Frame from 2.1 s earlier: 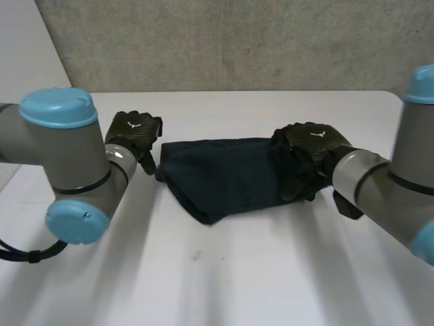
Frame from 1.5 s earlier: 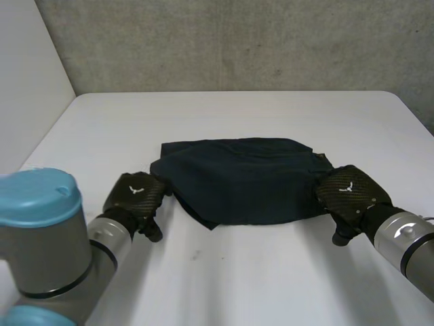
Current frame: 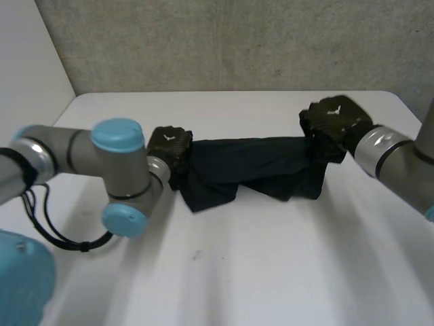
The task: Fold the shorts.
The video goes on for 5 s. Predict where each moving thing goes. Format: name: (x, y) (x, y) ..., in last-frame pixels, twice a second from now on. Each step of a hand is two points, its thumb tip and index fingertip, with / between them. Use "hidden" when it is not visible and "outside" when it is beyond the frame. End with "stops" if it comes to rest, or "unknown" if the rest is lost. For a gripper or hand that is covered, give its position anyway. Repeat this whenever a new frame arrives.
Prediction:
dark shorts: (250, 168) (232, 173) (220, 198) (220, 198) (222, 194) (230, 194) (232, 201) (229, 192) (225, 182) (222, 185) (221, 208)
left robot hand: (180, 179)/(190, 156) (130, 162)/(142, 141) (134, 210)/(146, 187) (144, 222)/(157, 193) (139, 205)/(152, 181) (119, 172)/(132, 155) (111, 188)/(122, 173) (111, 206)/(123, 187) (112, 224)/(124, 202) (125, 224)/(138, 201) (159, 197)/(172, 177)
right robot hand: (319, 156)/(307, 134) (322, 139)/(309, 119) (303, 205)/(289, 180) (302, 214)/(288, 188) (301, 206)/(288, 181) (311, 168)/(299, 145) (310, 179)/(297, 156) (306, 198)/(291, 175) (302, 218)/(286, 194) (302, 238)/(283, 213) (308, 258)/(286, 232)

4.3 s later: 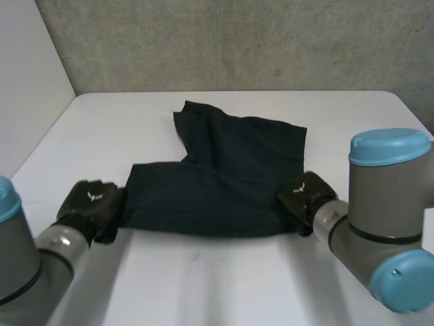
dark shorts: (222, 177) (222, 199) (221, 221) (219, 234) (217, 234) (214, 234) (212, 234) (210, 233) stops
left robot hand: (112, 234)/(125, 211) (145, 207)/(158, 187) (179, 181)/(192, 162) (185, 171)/(199, 154) (151, 188)/(165, 170) (151, 183)/(164, 163) (141, 186)/(153, 168) (128, 197)/(140, 177) (142, 180)/(152, 159) (152, 174)/(164, 155) (147, 209)/(161, 186)
right robot hand: (300, 230)/(282, 205) (306, 250)/(285, 224) (312, 270)/(288, 243) (316, 283)/(291, 255) (317, 284)/(292, 255) (318, 286)/(292, 256) (319, 287)/(291, 257) (319, 287)/(290, 257) (319, 287)/(290, 257) (319, 287)/(291, 257) (317, 277)/(292, 248)

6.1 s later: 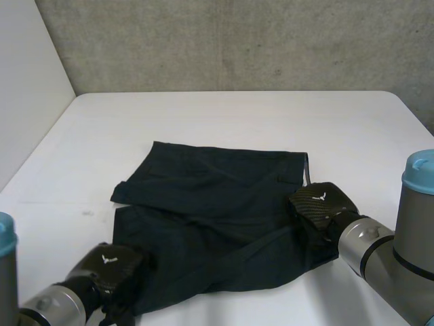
dark shorts: (214, 222) (225, 223) (217, 219) (224, 222) (231, 225) (227, 117) (219, 109) (224, 192) (223, 216) (222, 240) (218, 238)
left robot hand: (133, 314)/(151, 272) (132, 280)/(149, 248) (123, 257)/(139, 228) (128, 246)/(144, 218) (133, 234)/(148, 209) (124, 80)/(135, 57) (122, 127)/(135, 105) (135, 244)/(151, 219) (176, 211)/(195, 188) (218, 179)/(239, 158) (176, 179)/(191, 160)
right robot hand: (312, 241)/(293, 214) (320, 284)/(294, 236) (325, 300)/(300, 248) (328, 269)/(306, 229) (332, 237)/(312, 210) (319, 82)/(307, 58) (305, 126)/(291, 101) (307, 241)/(288, 216) (314, 266)/(292, 239) (321, 291)/(296, 261) (324, 288)/(300, 258)

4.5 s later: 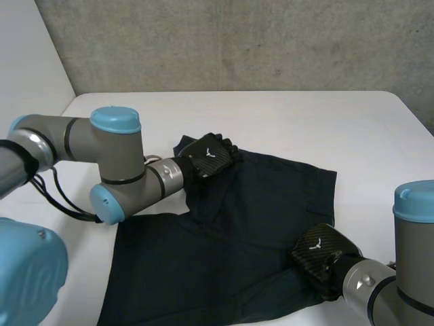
dark shorts: (222, 240) (218, 238) (217, 236) (218, 233) (225, 221) (247, 191) (252, 188) (252, 189) (242, 191) (230, 194) (217, 197)
left robot hand: (218, 179)/(239, 158) (176, 179)/(191, 160) (141, 207)/(153, 187) (126, 239)/(145, 196) (132, 297)/(146, 273) (172, 175)/(184, 155) (183, 151)/(198, 114) (163, 202)/(175, 152) (164, 199)/(175, 145) (172, 181)/(182, 122) (180, 162)/(189, 100)
right robot hand: (321, 291)/(296, 261) (324, 288)/(300, 258) (324, 288)/(300, 258) (326, 269)/(303, 240) (330, 242)/(311, 214) (331, 186)/(319, 165) (339, 159)/(335, 111) (332, 215)/(326, 178) (308, 209)/(294, 172) (281, 182)/(259, 140) (254, 156)/(223, 109)

